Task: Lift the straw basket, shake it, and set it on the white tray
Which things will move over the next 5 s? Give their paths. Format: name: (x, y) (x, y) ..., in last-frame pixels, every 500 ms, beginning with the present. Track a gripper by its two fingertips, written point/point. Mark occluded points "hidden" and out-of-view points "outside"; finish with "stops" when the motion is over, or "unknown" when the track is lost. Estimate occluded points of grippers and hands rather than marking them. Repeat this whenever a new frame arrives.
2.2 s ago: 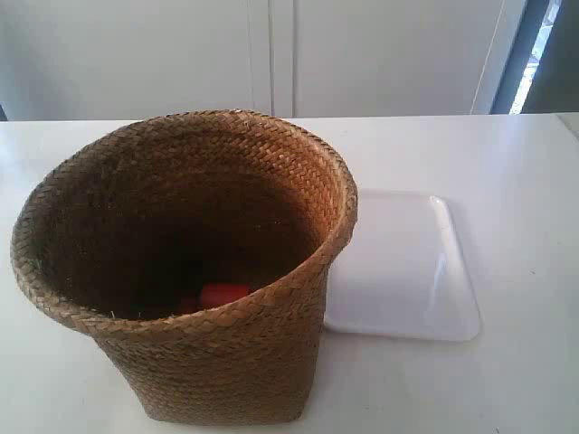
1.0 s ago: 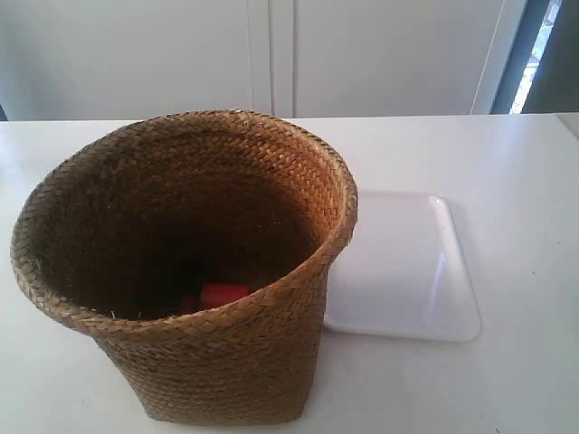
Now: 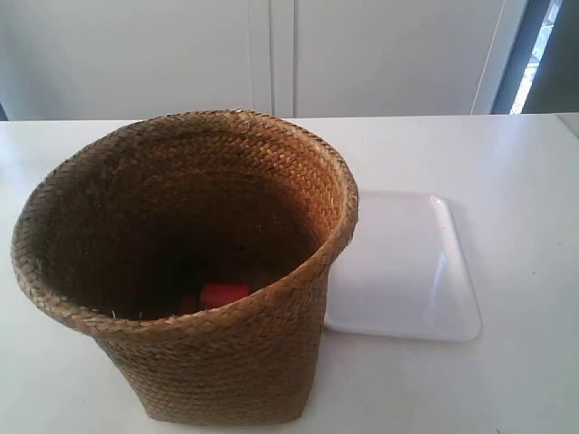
robot's left gripper: outside outside outside outside outside outside outside outside outside/(20, 125) (7, 156)/(60, 142) (33, 181)/(82, 165)
robot's right gripper: outside outside outside outside outside outside (433, 75)/(490, 76) (384, 117)/(452, 118) (293, 169)/(360, 170) (294, 200)/(360, 201) (295, 217)/(359, 218)

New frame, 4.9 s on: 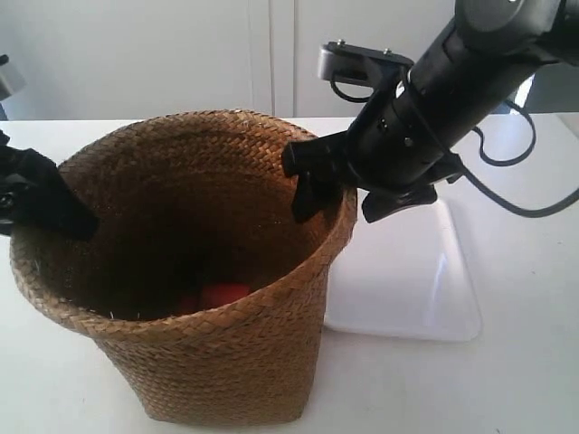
woven straw basket: (188, 264) (184, 247) (169, 167) (174, 184) (187, 183) (193, 193) (197, 156) (194, 133) (186, 164) (187, 151) (186, 131)
pile of red cylinders: (217, 312) hidden (211, 242) (203, 254) (217, 256) (223, 266) (242, 193) (242, 172) (213, 259) (217, 246) (223, 229)
robot's left gripper: (29, 178)/(79, 163) (66, 170)/(80, 164) outside outside (32, 82)/(49, 78) (43, 92)/(60, 89) (39, 51)/(55, 48) (29, 50)/(45, 45) (20, 43)/(37, 39) outside/(2, 14) (2, 58)/(19, 54)
robot's right gripper: (295, 216)/(359, 217) (306, 215)/(335, 217) (292, 155)/(323, 147) (298, 179)/(329, 169) (310, 186)/(340, 174) (311, 194)/(341, 184) (319, 162)/(351, 152) (313, 153)/(344, 145) (307, 178)/(336, 169) (324, 133)/(356, 126) (311, 203)/(340, 195)

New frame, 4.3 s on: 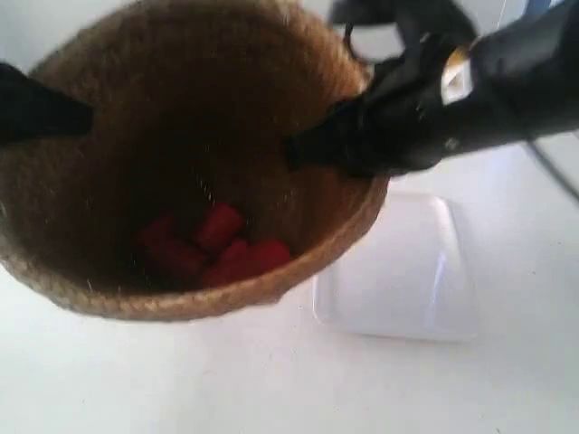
woven straw basket: (187, 158) (187, 139) (186, 120) (186, 124) (187, 164) (184, 185) (185, 141) (191, 201) (187, 188) (192, 216) (188, 206)
pile of red cylinders: (214, 253) (221, 236) (227, 218) (230, 220) (230, 250) (230, 268) (231, 229) (238, 246) (221, 279) (212, 303) (216, 297)
robot's left gripper: (7, 1)/outside (4, 55)/(21, 50) (5, 65)/(23, 62) outside (0, 43)/(17, 39) outside/(15, 44) (6, 52)/(23, 48) outside/(14, 74) outside outside/(0, 40) outside/(7, 63)
robot's right gripper: (320, 132)/(353, 124) (312, 174)/(342, 167) (310, 207)/(339, 199) (334, 63)/(369, 59) (320, 165)/(350, 158) (312, 186)/(340, 178) (318, 180)/(347, 173) (323, 200)/(352, 192) (316, 188)/(345, 181) (324, 165)/(353, 157) (321, 196)/(349, 189)

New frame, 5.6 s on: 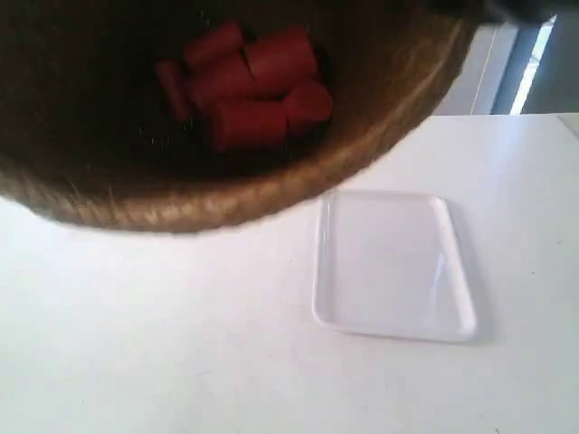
woven straw basket: (208, 41) (189, 170) (183, 201) (204, 134) (191, 193) (185, 187) (194, 171) (203, 155) (306, 134) (395, 153) (405, 160)
pile of red cylinders: (246, 89) (211, 259) (210, 288) (258, 192) (216, 279) (203, 269) (221, 259) (239, 248) (322, 216) hidden hidden
robot's left gripper: outside outside outside/(2, 49) outside/(15, 70) outside/(5, 50) outside outside outside/(12, 15) outside (244, 48)/(256, 39) (262, 55)/(274, 47)
robot's right gripper: (332, 45)/(365, 41) (319, 173)/(348, 166) (314, 201)/(341, 194) (332, 210)/(359, 203) (323, 196)/(350, 189) (322, 110)/(353, 105) (321, 173)/(347, 169) (325, 170)/(352, 165) (413, 108)/(441, 104) (497, 139)/(523, 130) (509, 133)/(536, 121)

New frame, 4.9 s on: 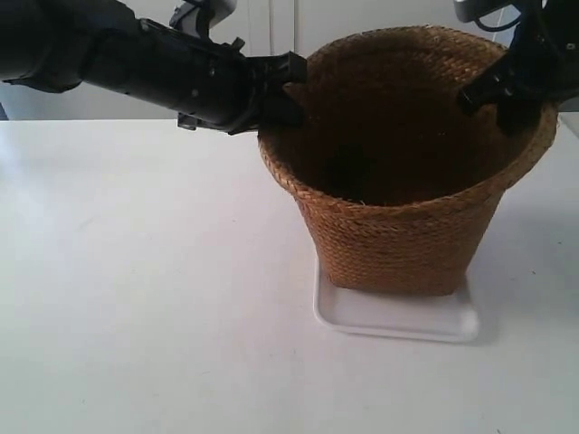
woven straw basket: (405, 158) (406, 166) (403, 169) (405, 169) stops
robot's left gripper: (258, 50)/(271, 42) (263, 63)/(276, 55) (261, 65)/(273, 58) (250, 71)/(284, 55) (243, 75)/(293, 53) (237, 54)/(288, 31) outside outside outside outside outside
robot's right gripper: (504, 133)/(531, 122) (504, 137)/(530, 126) (499, 140)/(524, 129) (492, 145)/(538, 124) (486, 136)/(549, 111) (503, 98)/(573, 71) (526, 59)/outside outside outside outside outside

